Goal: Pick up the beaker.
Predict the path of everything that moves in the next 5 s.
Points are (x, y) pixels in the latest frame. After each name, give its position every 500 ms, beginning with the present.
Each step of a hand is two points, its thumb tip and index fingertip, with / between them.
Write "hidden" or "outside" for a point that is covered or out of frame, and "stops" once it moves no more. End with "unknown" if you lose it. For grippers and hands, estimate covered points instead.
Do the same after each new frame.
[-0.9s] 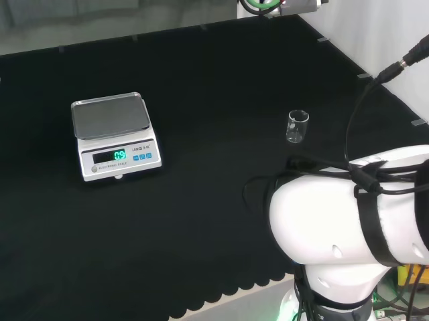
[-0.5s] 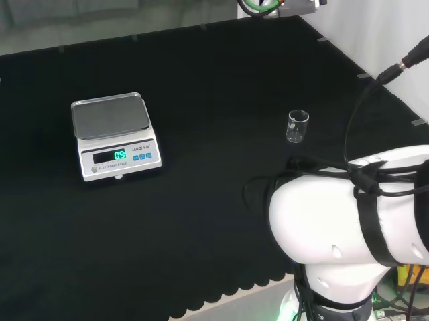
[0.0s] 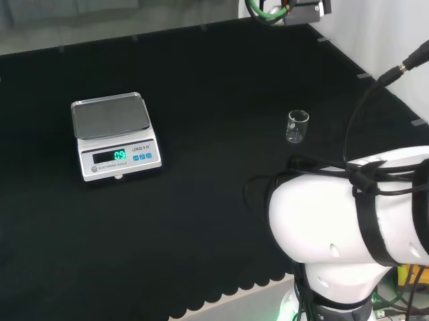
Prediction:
clear glass beaker: (297, 126) (297, 126) (297, 126) (297, 126) (297, 126) (297, 126) (296, 127) (293, 131) (293, 139) (294, 142) (287, 129)
white robot hand: outside (310, 51)/(261, 7) (314, 66)/(267, 24) (324, 83)/(279, 43) (336, 93)/(291, 58) (338, 106)/(295, 73) (323, 124)/(285, 90) (312, 143)/(277, 114) (308, 156)/(275, 132) (306, 159)/(275, 138) (297, 147)/(265, 124)

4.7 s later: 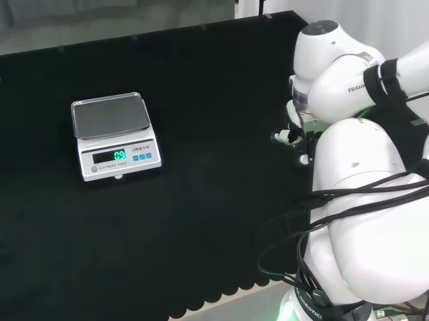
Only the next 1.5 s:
clear glass beaker: (294, 142) (282, 121) (270, 101) (260, 84)
white robot hand: (304, 160)/(274, 137) (293, 138)/(260, 116) (282, 117)/(245, 95) (273, 100)/(233, 78)

